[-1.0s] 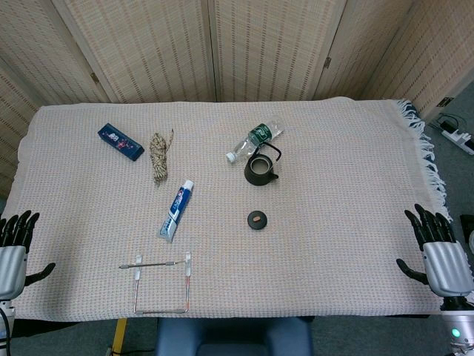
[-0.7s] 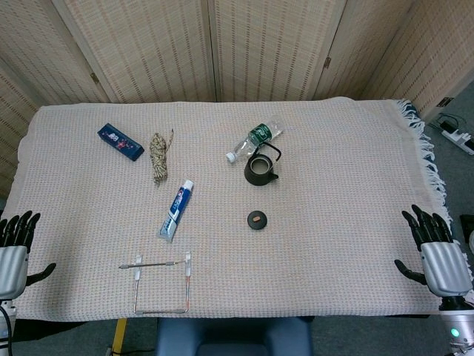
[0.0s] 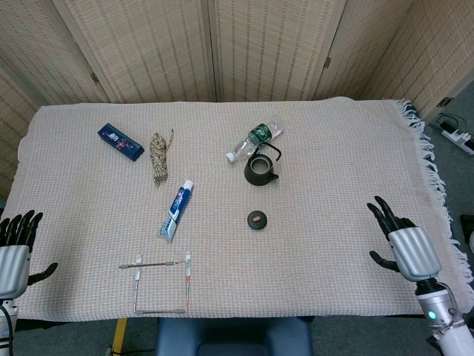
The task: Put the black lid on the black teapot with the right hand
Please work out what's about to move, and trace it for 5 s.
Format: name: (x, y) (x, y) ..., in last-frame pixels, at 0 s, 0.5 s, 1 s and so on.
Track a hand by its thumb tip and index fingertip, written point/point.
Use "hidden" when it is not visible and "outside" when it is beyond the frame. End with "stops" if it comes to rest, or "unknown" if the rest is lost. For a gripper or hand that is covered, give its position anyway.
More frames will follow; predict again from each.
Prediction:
black teapot lid: (257, 220) (257, 220) (257, 220) (257, 220) (257, 220) (256, 220) (256, 214) (264, 187) (269, 168) (264, 163) (260, 165)
right robot hand: (370, 252)/(368, 204) (315, 239)/(296, 197) (284, 233)/(261, 198) (272, 233)/(250, 204) (263, 231)/(245, 208) (259, 225)/(244, 209) (258, 217)/(245, 202) (266, 191)/(256, 178) (270, 172)/(261, 159) (265, 168)/(256, 154) (261, 169)/(250, 151)

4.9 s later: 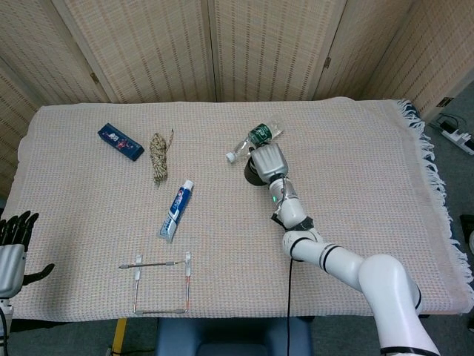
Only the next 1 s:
right robot hand: (261, 168)/(250, 151) (262, 171)/(247, 148) (290, 185)/(278, 160)

